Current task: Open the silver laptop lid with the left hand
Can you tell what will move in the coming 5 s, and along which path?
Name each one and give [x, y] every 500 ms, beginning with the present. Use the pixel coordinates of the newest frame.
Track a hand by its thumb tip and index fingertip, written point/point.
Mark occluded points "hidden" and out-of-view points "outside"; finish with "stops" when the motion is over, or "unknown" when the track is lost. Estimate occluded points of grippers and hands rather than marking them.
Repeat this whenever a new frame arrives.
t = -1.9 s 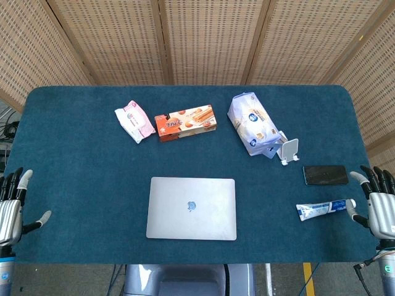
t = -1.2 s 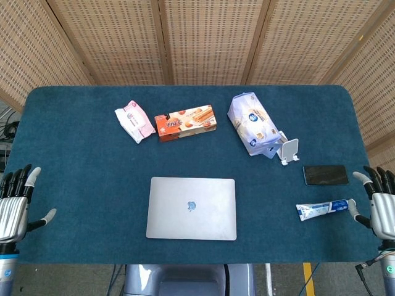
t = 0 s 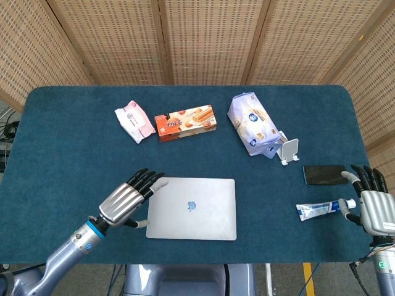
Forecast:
silver laptop: [191, 208] [191, 208] [191, 208] [191, 208] [191, 208] [191, 208] [193, 207] [194, 199] [194, 192] [194, 185] [194, 183]
left robot hand: [148, 222]/[167, 181] [175, 237]/[199, 202] [184, 245]/[208, 211] [189, 246]/[213, 213] [192, 243]/[215, 211] [192, 242]/[215, 210] [194, 240]/[216, 208] [196, 231]/[216, 203] [197, 220]/[216, 193] [197, 202]/[216, 176] [198, 190]/[216, 163]
right robot hand: [341, 200]/[343, 173] [338, 202]/[338, 176] [340, 204]/[342, 177] [346, 207]/[348, 179] [352, 208]/[355, 181] [355, 209]/[359, 182] [358, 209]/[362, 182] [358, 209]/[362, 181] [358, 207]/[361, 180] [349, 204]/[351, 177] [329, 208]/[326, 181]

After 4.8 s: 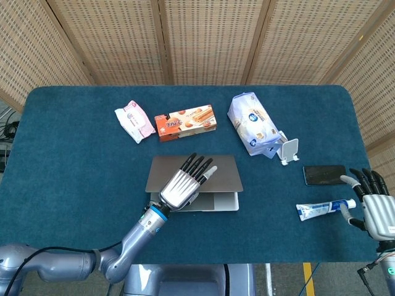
silver laptop: [194, 183] [194, 183] [194, 183] [194, 183] [194, 183] [194, 183] [194, 183] [194, 183] [194, 177] [194, 171] [194, 167]
left robot hand: [198, 194]/[216, 167] [197, 184]/[215, 157] [197, 177]/[214, 148] [196, 173]/[214, 144] [197, 170]/[214, 142] [197, 167]/[214, 140] [197, 164]/[214, 136] [196, 158]/[212, 130] [194, 147]/[208, 118] [188, 136]/[201, 105] [181, 129]/[192, 97]
right robot hand: [342, 205]/[341, 177] [311, 212]/[303, 186] [277, 220]/[265, 196] [252, 225]/[239, 203] [243, 226]/[230, 205] [240, 225]/[227, 206] [236, 227]/[224, 207] [236, 229]/[223, 210] stops

